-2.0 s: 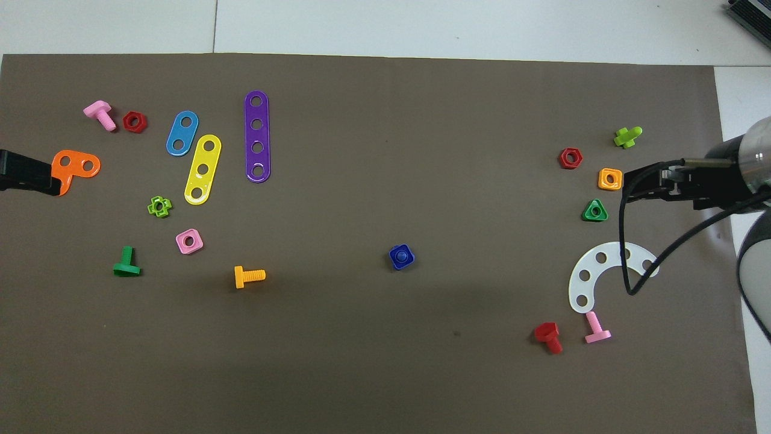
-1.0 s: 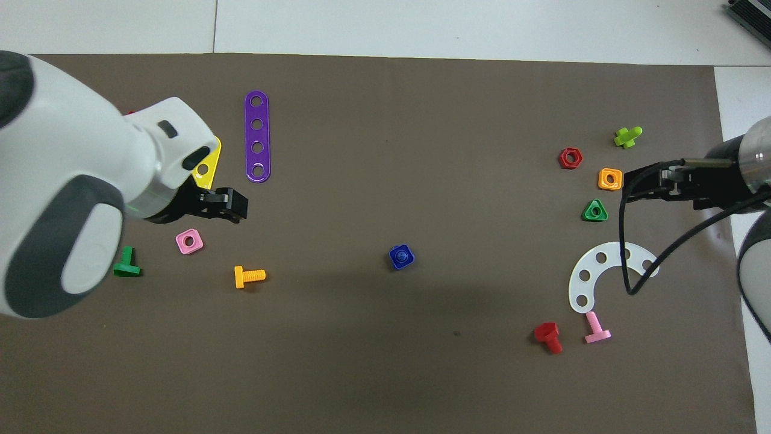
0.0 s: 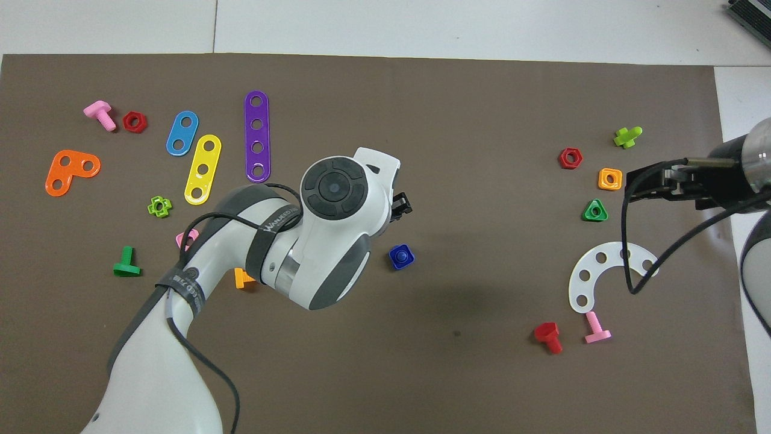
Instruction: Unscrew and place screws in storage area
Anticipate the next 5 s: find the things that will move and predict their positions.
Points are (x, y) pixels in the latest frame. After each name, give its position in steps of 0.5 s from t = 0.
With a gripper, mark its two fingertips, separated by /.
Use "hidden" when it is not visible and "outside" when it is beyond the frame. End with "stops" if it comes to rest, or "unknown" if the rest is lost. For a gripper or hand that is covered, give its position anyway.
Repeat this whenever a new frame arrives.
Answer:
blue square nut: (401, 256) (401, 256) hidden hidden hidden hidden hidden (376, 219) (273, 190) (251, 214) (252, 221)
robot's left gripper: (393, 213)/(354, 231) (406, 230)/(373, 246) (408, 247)/(382, 259) (409, 245)/(385, 256) (409, 243)/(387, 254) (407, 246)/(389, 256) (412, 241)/(393, 251) (382, 201)/(363, 214) (279, 179)/(256, 185) (259, 205)/(238, 206) (249, 200)/(205, 202)
robot's right gripper: (700, 200)/(631, 193) (700, 200)/(631, 193) (701, 200)/(632, 193) (701, 200)/(633, 193) (702, 200)/(633, 193) (701, 200)/(633, 193) (701, 200)/(633, 193) (680, 193)/(614, 187) (565, 222)/(509, 219) (460, 240)/(412, 238) (431, 237)/(394, 237)

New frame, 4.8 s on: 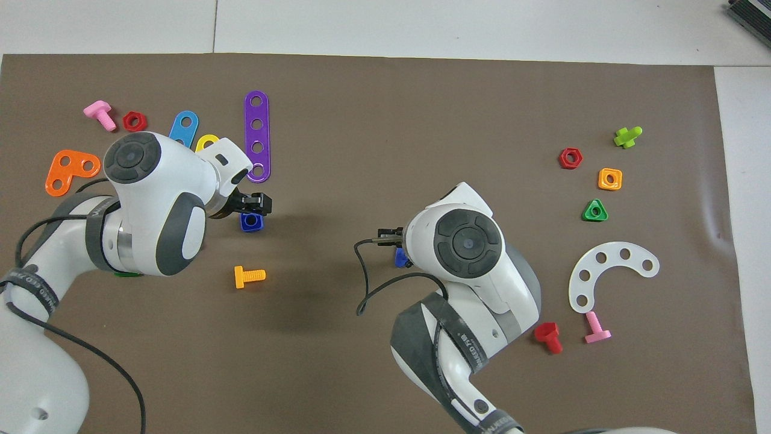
blue triangle-head screw: (404, 256) hidden hidden hidden hidden (473, 241) (508, 232) (549, 221) (557, 218) stops
robot's left gripper: (260, 208)/(228, 209) (176, 178)/(125, 184) (66, 186)/(4, 189) (44, 203)/outside (57, 206)/outside (63, 207)/outside (77, 201)/(11, 197) (77, 198)/(11, 195) (54, 197)/outside (66, 192)/outside (72, 204)/(4, 207)
robot's right gripper: (438, 235)/(399, 234) (432, 234)/(397, 237) (428, 243)/(398, 247) (423, 247)/(396, 251) (414, 247)/(406, 248) (452, 238)/(444, 237) (533, 220)/(524, 219) (565, 212)/(556, 211) (582, 212)/(557, 209) (612, 207)/(566, 200) (657, 190)/(600, 176)

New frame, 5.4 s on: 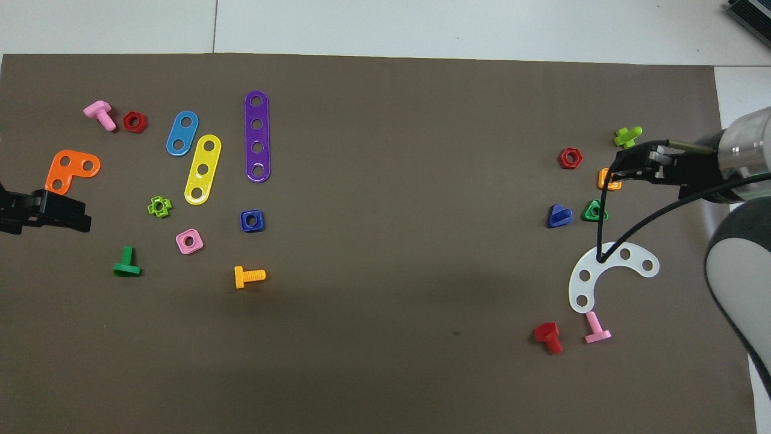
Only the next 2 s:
robot's left gripper: (83, 234)/(16, 237) (87, 247)/(22, 247) (69, 242)/outside (73, 229)/(5, 228) (75, 228)/(8, 228)
robot's right gripper: (697, 191)/(631, 175) (713, 196)/(646, 183) (710, 202)/(642, 191) (714, 206)/(646, 196) (714, 207)/(645, 198)

